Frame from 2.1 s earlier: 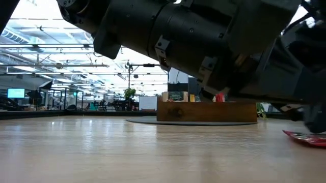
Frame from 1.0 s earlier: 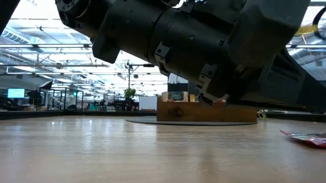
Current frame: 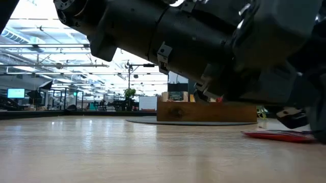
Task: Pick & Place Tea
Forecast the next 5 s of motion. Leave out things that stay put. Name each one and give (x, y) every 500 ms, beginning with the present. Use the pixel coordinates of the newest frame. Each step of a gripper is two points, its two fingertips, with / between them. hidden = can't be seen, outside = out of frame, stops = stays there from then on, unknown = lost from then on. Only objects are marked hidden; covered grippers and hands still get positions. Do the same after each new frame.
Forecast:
red strawberry tea packet: (281, 136) (274, 134) (283, 135) (284, 135) (287, 134) (288, 134) (288, 134) (288, 134) (292, 134) (294, 133) (295, 132)
robot's left gripper: (313, 100)/(319, 99) (273, 132)/(278, 132) (266, 166)/(270, 166) (268, 172)/(272, 173) (267, 167)/(271, 168) (283, 137)/(287, 137) (291, 113)/(296, 113) (263, 124)/(267, 124) (259, 142)/(263, 142) (258, 151)/(262, 152) (258, 152)/(262, 153)
robot's right gripper: (315, 150)/(315, 150) outside (307, 109)/(297, 114) (317, 127)/(308, 138) outside/(320, 142) (319, 137)/(314, 143) (318, 137)/(313, 142) (316, 133)/(310, 139) (315, 131)/(309, 137) outside/(321, 138) (318, 127)/(309, 140)

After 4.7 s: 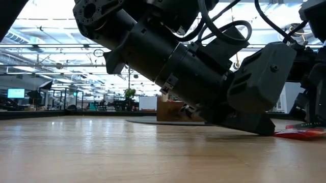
red strawberry tea packet: (294, 133) (295, 131) (297, 131) (301, 131) (302, 120) (299, 104) (294, 95) (278, 91) (273, 103) (269, 95) (268, 80)
robot's left gripper: (258, 151)/(262, 152) (258, 152)/(262, 153) (261, 149)/(265, 150) (265, 146)/(269, 147) (274, 118)/(278, 119) (273, 56)/(277, 55) (257, 53)/(282, 38) (257, 84)/(295, 69) (264, 80)/(273, 76) (261, 81)/(261, 81) (269, 47)/(269, 47)
robot's right gripper: (323, 130)/(317, 137) (318, 125)/(308, 140) (316, 132)/(309, 141) (309, 137)/(309, 137) (304, 115)/(304, 115) (299, 83)/(299, 83) (296, 72)/(296, 72) (280, 58)/(280, 58) (285, 78)/(285, 78) (283, 69)/(283, 69) (310, 2)/(294, 11)

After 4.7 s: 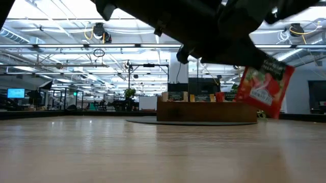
red strawberry tea packet: (264, 85) (271, 76) (278, 66) (277, 71) (295, 79) (255, 59) (238, 73) (233, 93) (235, 103) stops
robot's left gripper: (260, 65)/(261, 65) (272, 41)/(273, 41) (274, 44)/(274, 44) (270, 51)/(270, 51) (263, 59)/(269, 58) (269, 109)/(270, 109) (257, 128)/(258, 128) (252, 129)/(256, 131) (252, 128)/(256, 131) (252, 128)/(256, 131) (247, 128)/(249, 131)
robot's right gripper: (287, 18)/(281, 21) (309, 44)/(285, 54) (289, 64)/(268, 72) (276, 66)/(275, 66) (290, 75)/(290, 75) (269, 63)/(269, 63) (233, 77)/(233, 77) (232, 92)/(232, 92) (234, 102)/(234, 102) (234, 102)/(231, 100) (231, 78)/(228, 78)

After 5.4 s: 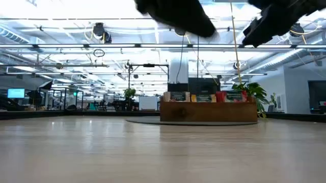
robot's left gripper: (217, 44)/(218, 44) (132, 32)/(131, 32) outside (81, 6)/(81, 6) (72, 37)/(72, 37) (71, 44)/(71, 44) (72, 46)/(71, 45) stops
robot's right gripper: (244, 44)/(242, 46) (267, 42)/(267, 43) (268, 19)/(268, 19) (264, 26)/(264, 26) (264, 37)/(264, 37) (264, 50)/(264, 50) (264, 47)/(264, 47) stops

